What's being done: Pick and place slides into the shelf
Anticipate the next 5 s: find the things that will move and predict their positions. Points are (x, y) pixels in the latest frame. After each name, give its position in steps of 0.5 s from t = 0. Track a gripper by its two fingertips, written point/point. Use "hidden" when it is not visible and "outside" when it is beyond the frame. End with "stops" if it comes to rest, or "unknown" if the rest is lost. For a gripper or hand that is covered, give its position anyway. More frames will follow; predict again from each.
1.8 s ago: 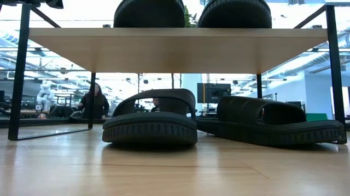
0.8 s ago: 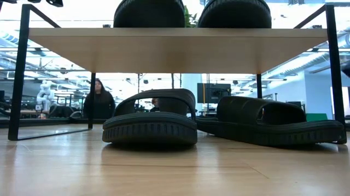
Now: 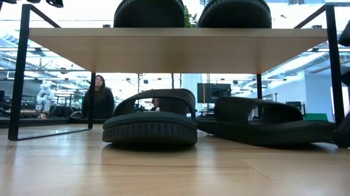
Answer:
black slide sandal: (264, 123) (255, 122) (252, 122) stops
wooden shelf with black metal frame: (177, 57) (177, 56) (174, 56) (177, 53) (179, 50) (178, 50) (176, 50) (169, 52) (166, 54) stops
black slide sandal: (149, 15) (145, 14) (141, 14) (132, 11) (125, 9) (123, 9) (121, 9) (120, 11) stops
black slide sandal: (235, 15) (233, 13) (229, 13) (224, 8) (220, 4) (217, 4) (214, 5) (211, 8) stops
right gripper: (334, 136)/(337, 144) (316, 134)/(321, 142) (306, 131)/(312, 137) outside outside outside outside (302, 18)/(305, 23) outside outside outside

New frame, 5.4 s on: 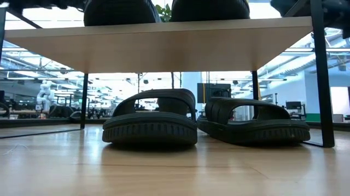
left gripper: (90, 8)/(97, 9) (59, 23)/(65, 24) (72, 31)/(79, 32) (68, 40)/(76, 41) stops
right gripper: (271, 4)/(276, 8) (278, 37)/(285, 38) (276, 50)/(283, 51) (276, 50)/(282, 51) (276, 45)/(283, 46) (278, 41)/(284, 42) stops

